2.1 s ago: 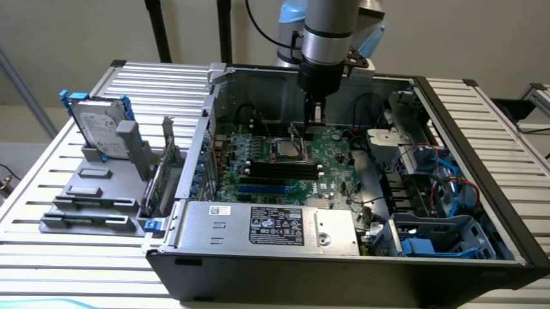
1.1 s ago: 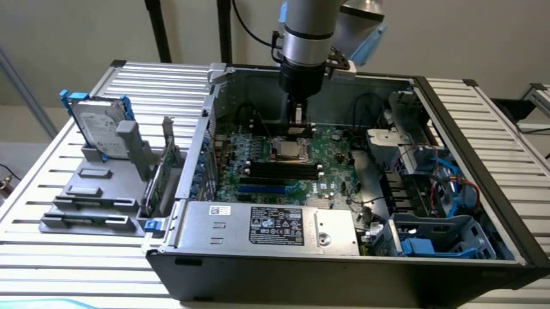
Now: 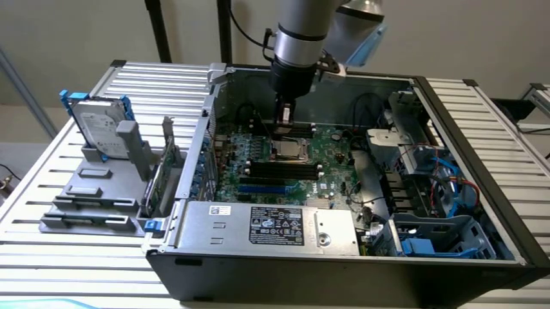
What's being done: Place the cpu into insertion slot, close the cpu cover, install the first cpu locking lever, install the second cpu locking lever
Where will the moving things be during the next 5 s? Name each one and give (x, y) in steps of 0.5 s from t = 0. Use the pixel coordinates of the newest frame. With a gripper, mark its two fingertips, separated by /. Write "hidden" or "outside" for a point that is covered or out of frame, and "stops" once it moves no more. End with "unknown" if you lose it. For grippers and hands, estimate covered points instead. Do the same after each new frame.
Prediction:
gripper: (276, 142)/(276, 141) (275, 141)/(275, 141) (275, 145)/(275, 145) (275, 148)/(275, 148) (274, 151)/(274, 151) (274, 153)/(274, 153) (273, 154)/(273, 153) (272, 155)/(272, 154) (272, 155)/(272, 155) (268, 153)/(268, 153) (262, 151)/(262, 151)

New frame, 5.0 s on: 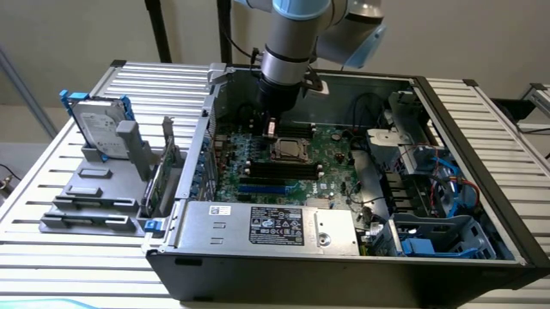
gripper: (262, 151)/(262, 151) (258, 151)/(258, 151) (258, 151)/(258, 151) (258, 151)/(258, 151) (258, 151)/(258, 151) (258, 151)/(258, 150) (258, 149)/(258, 149) (257, 147)/(257, 146) (256, 144)/(257, 143) (256, 140)/(256, 140) (256, 137)/(256, 137)

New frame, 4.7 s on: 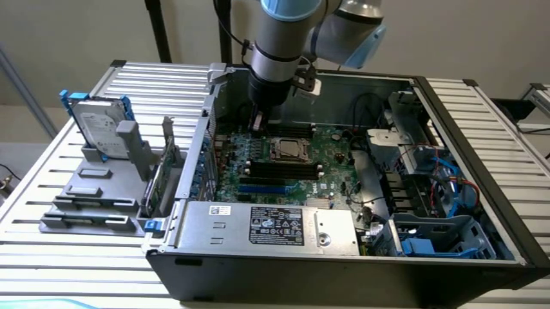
metal cpu locking lever: (264, 125) (264, 125) (264, 125) (264, 125) (264, 125) (264, 125) (265, 125) (266, 124) (266, 124) (271, 124) (278, 125)
gripper: (256, 139)/(256, 139) (256, 136)/(256, 135) (256, 132)/(257, 132) (257, 128)/(257, 128) (256, 125)/(256, 125) (253, 124)/(253, 123) (254, 121)/(254, 120) (255, 119)/(255, 119) (256, 119)/(256, 118) (263, 119)/(263, 119) (272, 119)/(272, 119)

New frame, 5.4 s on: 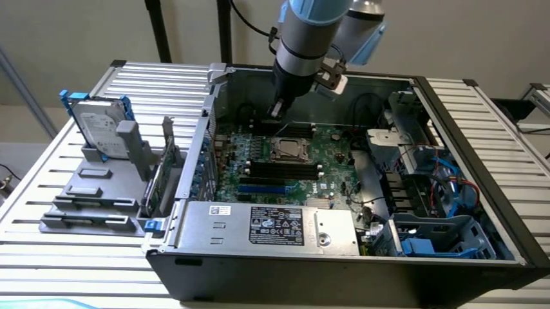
gripper: (279, 120)/(279, 120) (280, 120)/(280, 120) (280, 123)/(280, 122) (278, 126)/(278, 126) (275, 129)/(275, 129) (275, 132)/(275, 132) (275, 134)/(275, 134) (274, 134)/(274, 134) (275, 135)/(276, 135) (279, 135)/(279, 135) (281, 136)/(282, 136)

